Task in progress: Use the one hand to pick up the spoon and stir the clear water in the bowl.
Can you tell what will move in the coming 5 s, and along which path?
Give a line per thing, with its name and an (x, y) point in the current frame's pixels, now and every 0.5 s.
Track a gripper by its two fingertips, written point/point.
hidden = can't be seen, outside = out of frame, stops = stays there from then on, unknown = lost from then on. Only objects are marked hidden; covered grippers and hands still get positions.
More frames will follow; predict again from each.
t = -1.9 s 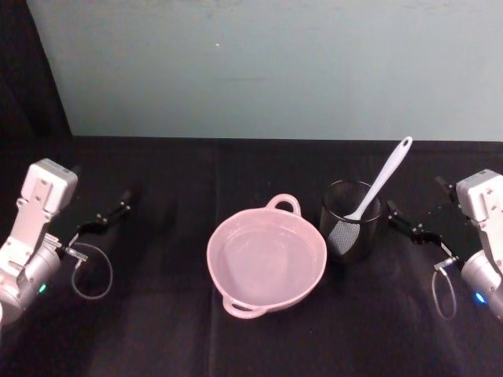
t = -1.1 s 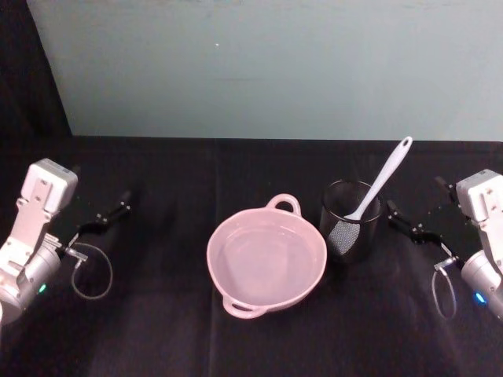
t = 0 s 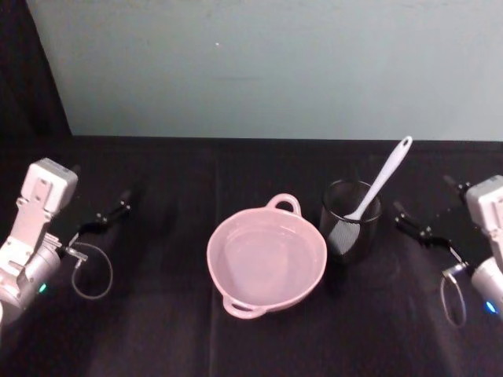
white spatula spoon: (370, 196) (370, 196) (370, 196) (370, 196) (370, 191) (370, 186) (370, 181) (369, 164) (368, 148) (368, 149) (341, 143)
robot's right gripper: (399, 209)/(446, 184) (394, 201)/(441, 187) (392, 174)/(423, 178) (388, 157)/(405, 167) (381, 157)/(394, 164) (385, 161)/(389, 163) (384, 147)/(388, 146) (377, 116)/(382, 113) (376, 113)/(381, 110) (376, 114)/(381, 111) (345, 109)/(351, 105)

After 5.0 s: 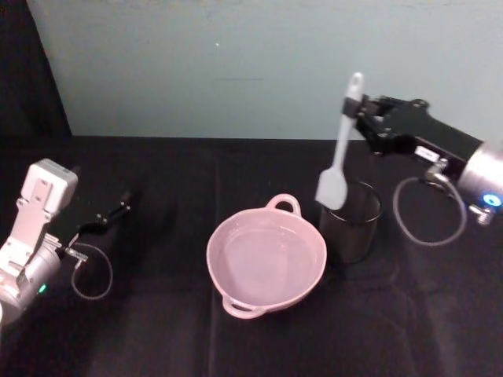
white spatula spoon: (341, 143) (284, 184) (255, 202) (260, 200) (276, 202) (250, 216) (271, 201) (288, 202) (248, 223) (242, 209) (284, 196)
robot's right gripper: (345, 109)/(351, 105) (271, 154)/(275, 149) (246, 180)/(250, 175) (265, 168)/(270, 164) (278, 176)/(283, 171) (235, 193)/(239, 188) (258, 174)/(263, 170) (287, 175)/(292, 171) (244, 198)/(249, 192) (242, 181)/(247, 177) (289, 165)/(294, 162)

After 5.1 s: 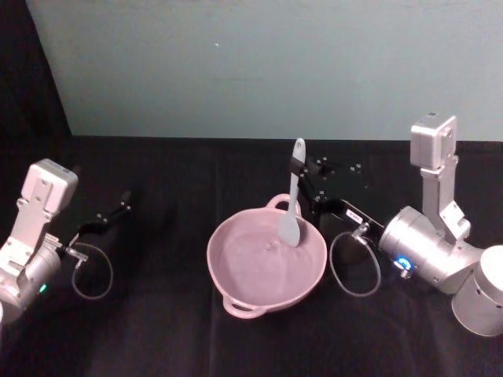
white spatula spoon: (292, 194) (262, 223) (231, 218) (274, 200) (288, 202) (248, 216) (242, 207) (277, 194) (272, 197) (255, 205) (251, 207)
robot's right gripper: (293, 166)/(299, 162) (256, 200)/(261, 194) (230, 190)/(235, 185) (274, 170)/(279, 167) (296, 171)/(302, 167) (238, 197)/(243, 191) (235, 180)/(240, 176) (283, 163)/(289, 159) (272, 184)/(277, 179) (217, 206)/(222, 200) (247, 178)/(252, 174)

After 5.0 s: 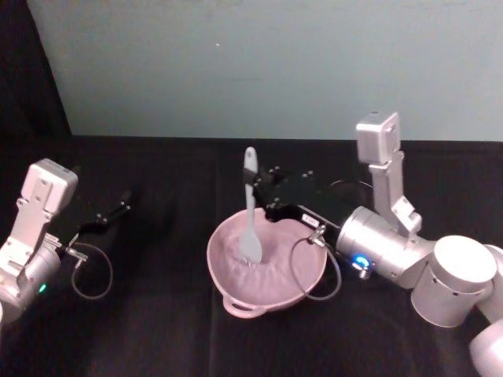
white spatula spoon: (251, 207) (284, 207) (259, 219) (231, 221) (258, 202) (279, 203) (243, 216) (241, 195) (262, 151) (295, 107) (337, 104)
robot's right gripper: (247, 178)/(252, 174) (289, 176)/(295, 172) (246, 201)/(251, 195) (214, 198)/(219, 193) (257, 172)/(263, 168) (281, 175)/(286, 171) (231, 198)/(236, 192) (217, 190)/(223, 184) (251, 135)/(257, 129) (291, 68)/(298, 62) (340, 64)/(346, 60)

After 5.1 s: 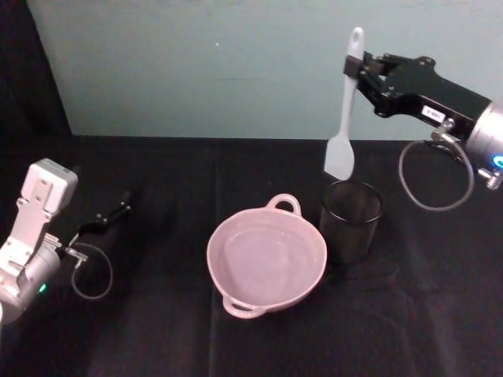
white spatula spoon: (346, 106) (360, 136) (358, 164) (358, 180) (359, 188) (365, 192) (369, 194) stops
robot's right gripper: (348, 68)/(353, 64) (364, 100)/(369, 97) (364, 132)/(369, 130) (370, 145)/(374, 143) (374, 154)/(377, 153) (367, 167)/(383, 165) (368, 190)/(398, 184) (410, 199)/(455, 185) (405, 208)/(448, 193) stops

